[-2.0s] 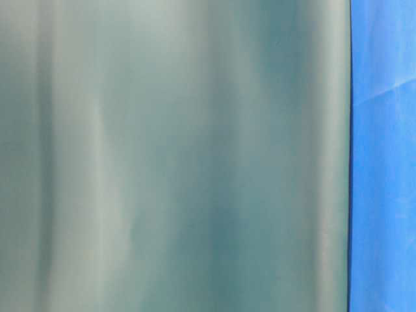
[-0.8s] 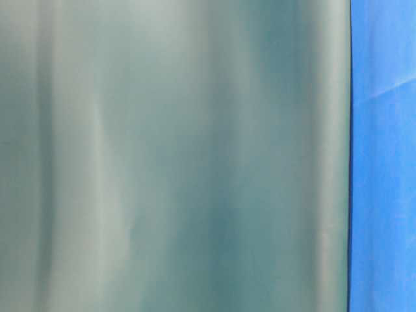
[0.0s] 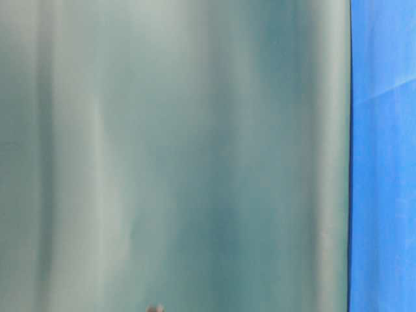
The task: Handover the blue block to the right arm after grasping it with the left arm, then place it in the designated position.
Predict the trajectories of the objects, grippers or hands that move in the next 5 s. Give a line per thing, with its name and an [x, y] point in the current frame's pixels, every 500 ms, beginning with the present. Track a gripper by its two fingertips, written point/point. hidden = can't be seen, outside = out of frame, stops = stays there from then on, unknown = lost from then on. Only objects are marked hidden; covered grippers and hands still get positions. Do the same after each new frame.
left gripper: [151, 308]/[159, 307] [165, 182]/[179, 180] [175, 88]/[186, 101] [224, 83]/[230, 99] [292, 99]/[293, 107] [330, 106]/[328, 112] [344, 106]/[342, 112] [359, 105]/[356, 113] outside outside outside

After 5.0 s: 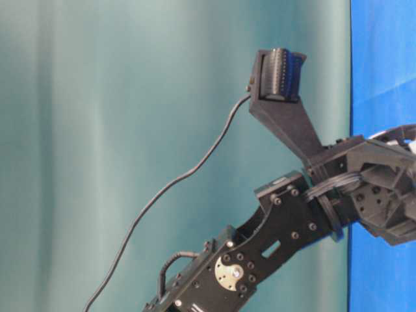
blue block: hidden hidden [285, 136] [263, 138] [246, 139] [246, 139] [246, 139] [192, 146] [125, 186] [120, 195] [119, 197]
left gripper: outside outside [317, 129]/[313, 135] [293, 131]/[292, 136] [275, 132]/[276, 137] [275, 132]/[276, 137] [275, 132]/[276, 137] [217, 131]/[219, 137] [137, 167]/[148, 168] [129, 176]/[143, 174] [127, 177]/[142, 175]

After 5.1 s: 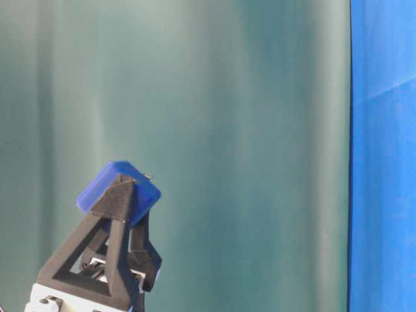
right gripper: outside outside outside outside outside outside [81, 81]/[160, 62] [80, 123]/[161, 104] [79, 191]/[161, 175] [81, 218]/[162, 202] [83, 217]/[163, 202]

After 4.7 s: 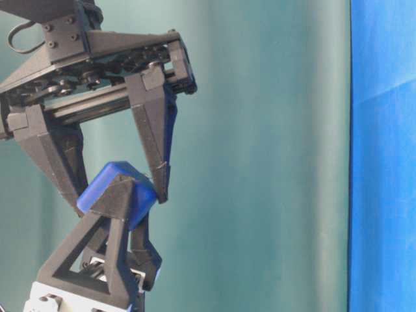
blue block: [118, 197] [118, 197] [118, 197] [125, 198] [122, 148] [115, 101] [111, 83] [127, 81] [132, 74] [133, 72] [135, 71]
left gripper: [127, 176]/[141, 175] [127, 176]/[142, 175] [127, 176]/[142, 175] [118, 176]/[141, 174] stops
right gripper: [83, 217]/[162, 202] [83, 217]/[163, 202] [83, 217]/[163, 202] [92, 216]/[170, 199] [95, 172]/[167, 152] [92, 128]/[159, 106] [90, 108]/[152, 86] [111, 91]/[150, 81] [123, 77]/[145, 75] [125, 75]/[144, 73] [127, 75]/[147, 72]

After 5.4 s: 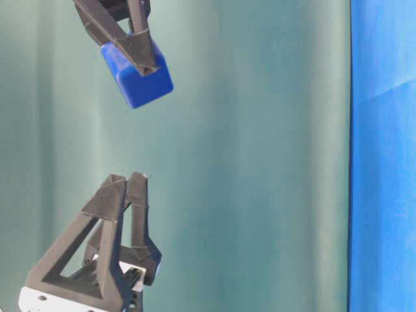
blue block: [137, 71] [157, 63] [177, 51] [197, 38] [198, 38] [227, 44] [278, 58] [374, 101] [415, 135] hidden hidden
right gripper: [129, 74]/[150, 72] [149, 67]/[172, 64] [169, 57]/[195, 51] [188, 45]/[218, 35] [188, 44]/[218, 34] [218, 51]/[250, 39] [269, 67]/[306, 52] [356, 104]/[399, 83] outside outside outside

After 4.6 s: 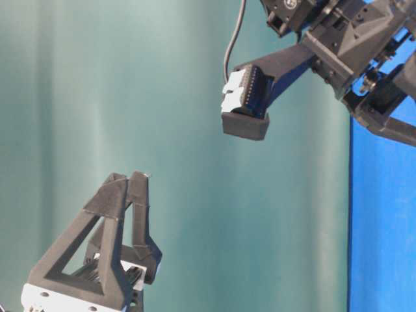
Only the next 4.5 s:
right gripper: outside outside [406, 151]/[415, 131] [281, 101]/[289, 80] [179, 60]/[183, 39] [167, 62]/[166, 40] [149, 71]/[144, 47] [159, 68]/[155, 42] stops

